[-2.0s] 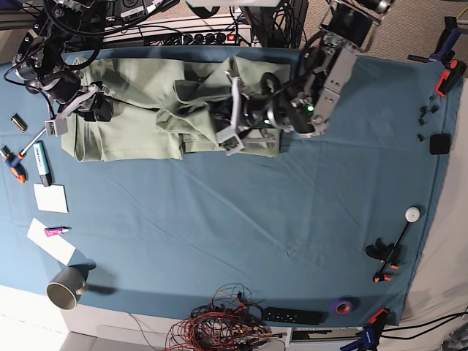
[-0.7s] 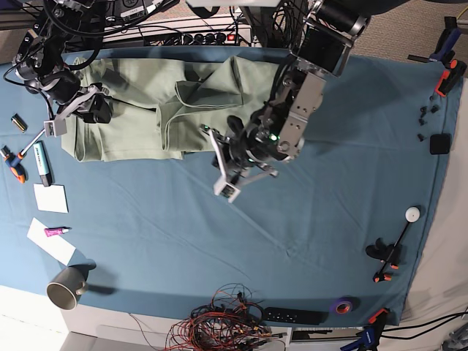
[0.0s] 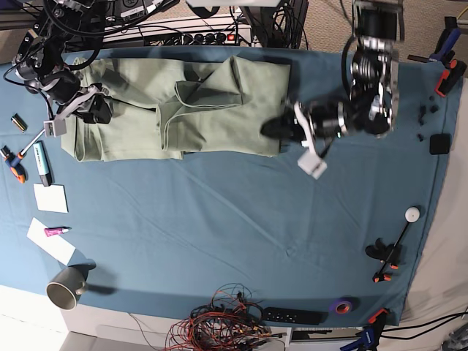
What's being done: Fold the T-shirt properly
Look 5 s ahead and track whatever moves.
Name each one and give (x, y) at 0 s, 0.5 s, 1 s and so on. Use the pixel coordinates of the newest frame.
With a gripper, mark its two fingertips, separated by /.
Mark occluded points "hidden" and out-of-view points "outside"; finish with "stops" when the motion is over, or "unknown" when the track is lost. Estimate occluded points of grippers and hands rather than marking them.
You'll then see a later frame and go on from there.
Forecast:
green polo T-shirt: (175, 108) (175, 108) (175, 108) (175, 105) (175, 105) (175, 105) (176, 105) (186, 105) (204, 105) (215, 105) (221, 104)
robot's left gripper: (265, 139)/(265, 138) (264, 128)/(264, 128) (226, 108)/(226, 107) (188, 73)/(187, 73) (194, 77)/(190, 69) (197, 77)/(193, 69) (197, 78)/(192, 70) (201, 91)/(196, 83) (254, 117)/(249, 109) (275, 124)/(269, 117) (277, 126)/(269, 117)
robot's right gripper: (112, 114)/(101, 115) (112, 116)/(101, 116) (112, 116)/(101, 117) (110, 116)/(99, 117) (72, 133)/(53, 131) (91, 114)/(77, 111) (95, 109)/(84, 108) (107, 130)/(106, 130) (195, 109)/(194, 109) (252, 108)/(251, 109) (270, 105)/(268, 107)

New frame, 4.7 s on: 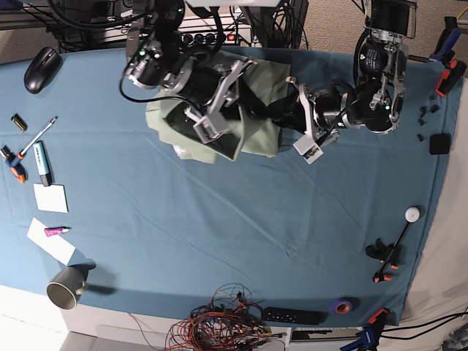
robot's left gripper: (274, 124)/(269, 117) (288, 141)/(278, 129) (329, 159)/(317, 148) (316, 124)/(302, 107) (304, 102)/(285, 86) (261, 87)/(241, 69) (267, 85)/(241, 66) (245, 82)/(223, 65) (244, 74)/(242, 72) (253, 72)/(252, 70) (272, 79)/(270, 78)
robot's right gripper: (266, 107)/(264, 108) (278, 100)/(262, 114) (299, 90)/(284, 107) (208, 134)/(188, 142) (159, 137)/(137, 143) (159, 152)/(136, 157) (159, 152)/(136, 157) (159, 152)/(137, 157) (159, 152)/(137, 157) (154, 152)/(132, 157) (154, 153)/(132, 157)

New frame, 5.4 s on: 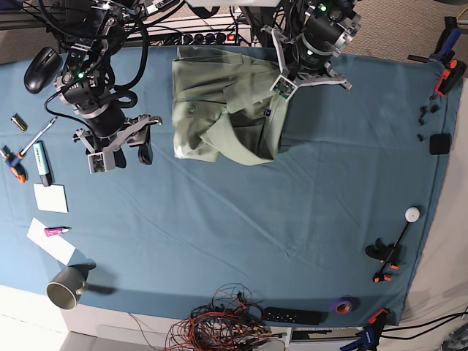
green polo T-shirt: (229, 105) (230, 105) (231, 105) (232, 105) (233, 105) (233, 105) (232, 106) (232, 108) (233, 110) (243, 111) (253, 112)
robot's left gripper: (291, 87)/(289, 85) (320, 91)/(298, 75) (326, 73)/(305, 57) (311, 64)/(291, 47) (299, 63)/(280, 45) (302, 81)/(281, 67) (280, 73)/(261, 60) (273, 85)/(273, 85) (281, 107)/(281, 106) (294, 157)/(294, 157) (302, 193)/(301, 193)
robot's right gripper: (152, 153)/(130, 157) (137, 147)/(113, 148) (176, 146)/(158, 148) (190, 142)/(172, 146) (190, 140)/(188, 140) (190, 141)/(188, 141) (190, 141)/(188, 141) (190, 140)/(188, 141) (180, 129)/(178, 130) (192, 104)/(190, 105) (208, 90)/(206, 90)

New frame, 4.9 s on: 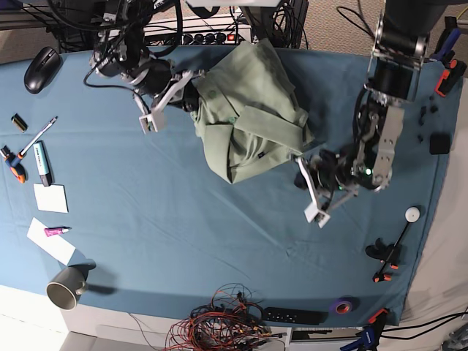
green polo T-shirt: (252, 113) (259, 109) (267, 105) (270, 104) (270, 104) (270, 104) (269, 104) (268, 108) (268, 116) (267, 121) (267, 121)
robot's left gripper: (298, 187)/(298, 187) (312, 199)/(312, 199) (341, 192)/(336, 190) (351, 182)/(342, 177) (352, 156)/(339, 149) (355, 115)/(345, 108) (317, 106)/(308, 100) (310, 108)/(309, 107) (305, 142)/(304, 141) (317, 142)/(309, 135) (348, 165)/(339, 158)
robot's right gripper: (205, 98)/(203, 98) (220, 72)/(218, 73) (243, 61)/(231, 66) (189, 97)/(175, 100) (227, 101)/(213, 106) (238, 99)/(225, 105) (238, 99)/(225, 106) (232, 105)/(230, 106) (229, 112)/(227, 113) (228, 110)/(222, 112) (182, 126)/(171, 128)

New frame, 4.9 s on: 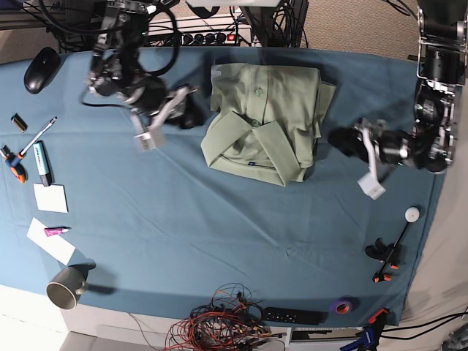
robot's left gripper: (338, 151)/(329, 144) (360, 191)/(360, 191) (300, 169)/(300, 169) (282, 162)/(282, 162) (296, 176)/(296, 176) (297, 178)/(297, 177) (325, 210)/(324, 209) (400, 174)/(399, 174) (355, 18)/(354, 18) outside (355, 12)/(355, 12)
robot's right gripper: (204, 115)/(194, 118) (176, 118)/(175, 118) (233, 83)/(233, 83) (235, 79)/(235, 79) (235, 73)/(234, 73) (200, 74)/(199, 74) (193, 62)/(193, 62) (154, 35)/(154, 36) outside outside (169, 7)/(168, 7)

